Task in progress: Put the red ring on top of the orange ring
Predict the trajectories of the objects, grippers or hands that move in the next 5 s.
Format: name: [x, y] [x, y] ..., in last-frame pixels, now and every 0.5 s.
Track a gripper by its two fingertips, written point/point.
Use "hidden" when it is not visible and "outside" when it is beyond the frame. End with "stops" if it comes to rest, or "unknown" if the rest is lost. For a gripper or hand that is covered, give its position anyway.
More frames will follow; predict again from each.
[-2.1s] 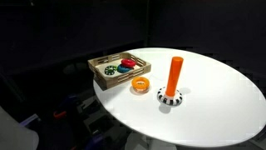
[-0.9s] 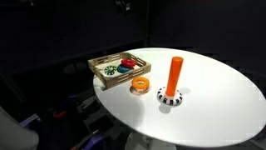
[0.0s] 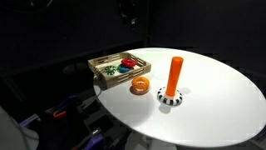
red ring: [128, 63] [128, 63] [128, 63] [128, 63] [128, 63] [129, 63] [129, 63] [130, 60] [132, 52] [132, 49] [131, 47]
gripper: [133, 28]/[126, 26] [132, 41]/[127, 39] [133, 52]/[127, 48] [133, 61]/[128, 56] [133, 65]/[128, 61] [132, 66]/[127, 62] [131, 67]/[128, 65] [132, 64]/[131, 62] [135, 55]/[134, 54] [134, 50]/[133, 49] [132, 50]/[131, 49]

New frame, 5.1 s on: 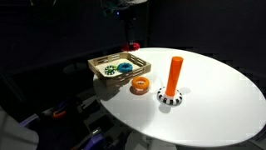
red ring: [130, 47] [130, 47] [138, 50] [140, 58] [139, 69] [141, 76] [143, 79] [144, 81] stops
gripper: [132, 50]/[131, 49] [131, 50]/[130, 49] [139, 53]/[139, 52] [143, 61]/[142, 59] [138, 74]/[138, 72] [141, 82]/[141, 80] [143, 85]/[143, 82] [143, 87]/[144, 83] [144, 84]/[145, 76] [145, 72]/[146, 65] [140, 58]/[138, 52]

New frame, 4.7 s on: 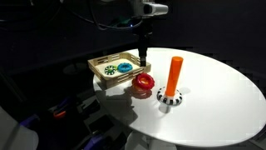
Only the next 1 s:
gripper: [143, 67]/[144, 60] [137, 55]/[134, 49] [132, 45]/[126, 40]

